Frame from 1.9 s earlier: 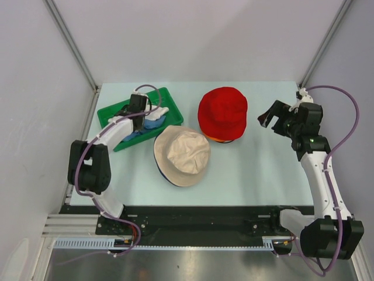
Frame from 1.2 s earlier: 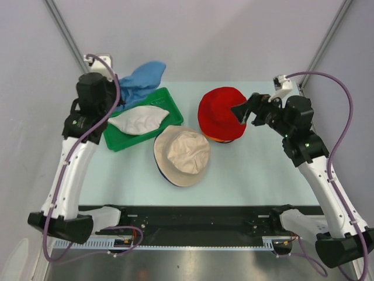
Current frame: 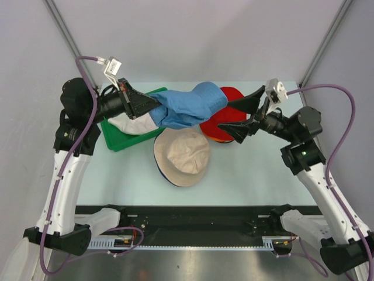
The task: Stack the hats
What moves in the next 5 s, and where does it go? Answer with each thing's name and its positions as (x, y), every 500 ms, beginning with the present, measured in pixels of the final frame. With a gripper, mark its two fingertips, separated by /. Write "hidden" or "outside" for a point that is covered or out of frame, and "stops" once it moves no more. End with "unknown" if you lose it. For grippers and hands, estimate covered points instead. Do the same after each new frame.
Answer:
blue bucket hat: (188, 106) (188, 109) (186, 112) (183, 119) (183, 135) (188, 149) (192, 153) stops
robot's left gripper: (161, 101)/(161, 101) (162, 102)/(162, 102) (159, 103)/(159, 103) (157, 104)/(158, 105) (114, 108)/(126, 110) (129, 113)/(148, 114) (149, 118)/(163, 119) (161, 132)/(168, 132) (164, 137)/(170, 137) (168, 141)/(171, 142) (170, 142)/(170, 142)
robot's right gripper: (218, 124)/(226, 103) (212, 130)/(214, 110) (200, 128)/(200, 128) (206, 124)/(206, 124) (191, 134)/(191, 134) (206, 151)/(206, 151) (213, 157)/(213, 157) stops

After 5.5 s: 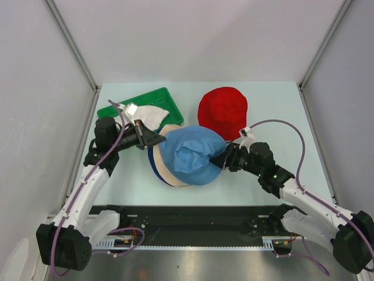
blue bucket hat: (192, 155) (188, 155) (184, 154) (177, 153) (172, 152) (176, 146) stops
beige bucket hat: (180, 155) (178, 154) (175, 153) (173, 153) (171, 151) (174, 145) stops
robot's left gripper: (165, 138)/(165, 138) (159, 137)/(159, 137) (155, 136)/(155, 136) (152, 136)/(152, 136) (155, 134)/(155, 134) (164, 125)/(164, 125) (166, 122)/(166, 122) (166, 122)/(166, 122) (152, 115)/(167, 115) (138, 129)/(152, 128) (149, 146)/(159, 146)
robot's right gripper: (210, 160)/(217, 160) (210, 161)/(217, 161) (210, 163)/(210, 163) (199, 166)/(200, 166) (190, 167)/(192, 167) (204, 167)/(217, 164) (210, 147)/(224, 143) (199, 142)/(209, 138) (203, 140)/(203, 140) stops

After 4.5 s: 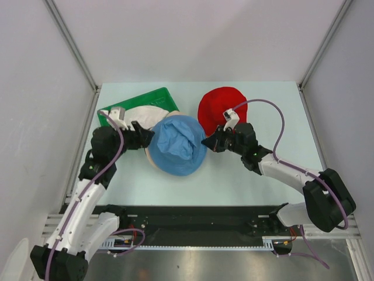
blue bucket hat: (178, 145) (178, 145) (178, 146) (177, 145) (174, 140) (173, 136) (173, 134) (173, 132) stops
beige bucket hat: (175, 142) (175, 142) (175, 142) (174, 142) (173, 139) (173, 136) (173, 134) (174, 134) stops
robot's left gripper: (140, 132)/(153, 132) (149, 146)/(159, 146) (151, 149)/(160, 149) (155, 149)/(155, 149) (150, 141)/(150, 141) (148, 133)/(148, 133) (150, 130)/(150, 130) (150, 125)/(150, 125) stops
robot's right gripper: (203, 141)/(203, 141) (202, 142)/(202, 142) (202, 143)/(202, 143) (201, 143)/(201, 143) (200, 141)/(200, 141) (197, 141)/(197, 141) (194, 133)/(206, 129) (192, 121)/(201, 118) (190, 117)/(195, 116) (194, 115)/(194, 115) (194, 114)/(194, 114)

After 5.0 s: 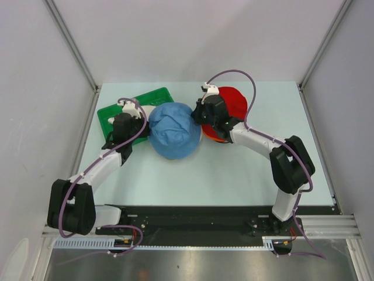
white bucket hat: (139, 119) (139, 119) (139, 119) (139, 119) (139, 119) (139, 120) (134, 115) (126, 104) (149, 114) (162, 128) (165, 132)
robot's left gripper: (150, 124)/(150, 124) (149, 126)/(149, 126) (140, 131)/(146, 129) (115, 128)/(134, 120) (115, 128)/(133, 120) (122, 133)/(134, 128) (127, 116)/(127, 116) (128, 92)/(128, 92) (146, 106)/(146, 106) (153, 119)/(153, 119) (153, 120)/(153, 120)
robot's right gripper: (194, 114)/(194, 114) (193, 116)/(193, 116) (193, 122)/(196, 121) (194, 137)/(209, 134) (205, 145)/(222, 141) (222, 138)/(239, 136) (222, 134)/(240, 131) (200, 119)/(213, 109) (202, 116)/(209, 104) (195, 117)/(199, 105) (184, 129)/(184, 118)

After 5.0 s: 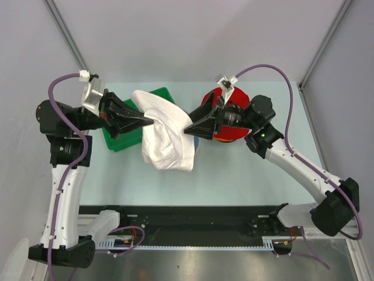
white bucket hat: (165, 132) (182, 111) (205, 100) (220, 101) (228, 110) stops
robot's left gripper: (153, 120)/(153, 120) (168, 97)/(168, 97) (187, 84)/(187, 84) (203, 83)/(204, 83) (192, 73)/(207, 76) (194, 82)/(208, 85) (199, 96)/(212, 96) (196, 94)/(211, 95) (177, 60)/(196, 60) (109, 115)/(128, 108) (101, 132)/(122, 126)
robot's right gripper: (184, 129)/(184, 118) (203, 108)/(203, 108) (228, 98)/(228, 98) (241, 99)/(241, 99) (253, 110)/(253, 110) (252, 117)/(252, 117) (249, 117)/(249, 117) (245, 115)/(249, 119) (264, 111)/(278, 122) (284, 119)/(302, 130) (280, 127)/(299, 137)

